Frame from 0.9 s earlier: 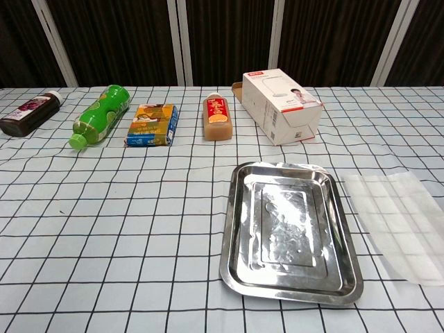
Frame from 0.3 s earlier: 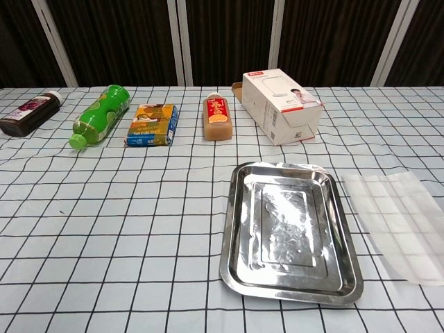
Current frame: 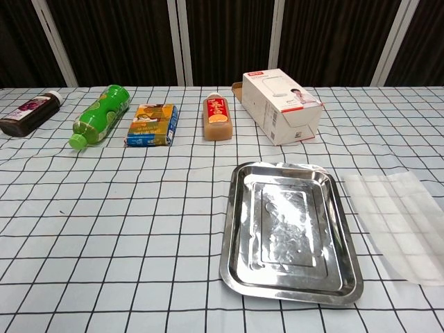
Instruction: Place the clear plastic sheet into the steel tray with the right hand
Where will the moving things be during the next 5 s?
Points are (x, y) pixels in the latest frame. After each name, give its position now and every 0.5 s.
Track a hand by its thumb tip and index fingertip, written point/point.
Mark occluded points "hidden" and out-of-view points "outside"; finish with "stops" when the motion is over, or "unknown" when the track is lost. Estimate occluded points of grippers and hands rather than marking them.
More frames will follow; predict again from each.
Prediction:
translucent plastic sheet: (407, 228) (407, 228) (407, 228) (407, 228) (404, 225) (399, 221) (394, 215) (389, 204) (365, 170) (322, 132) (295, 179)
right robot hand: outside outside outside outside outside (443, 244)/(438, 236) (443, 236)/(438, 232) (432, 201)/(428, 201) (388, 132)/(382, 127) (329, 90)/(323, 82) (315, 164)/(308, 159)

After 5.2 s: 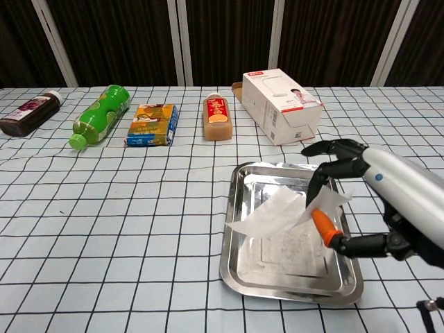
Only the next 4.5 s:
translucent plastic sheet: (288, 212) (284, 225) (279, 236) (283, 235) (286, 232) stops
right robot hand: (314, 211)/(307, 207) (312, 250)/(305, 245) (309, 266)/(301, 263) (313, 271)/(305, 269) (315, 269)/(307, 266) (312, 264)/(304, 262) (315, 262)/(301, 248) (329, 260)/(295, 201) (386, 212)/(360, 158) (443, 163)/(425, 114)

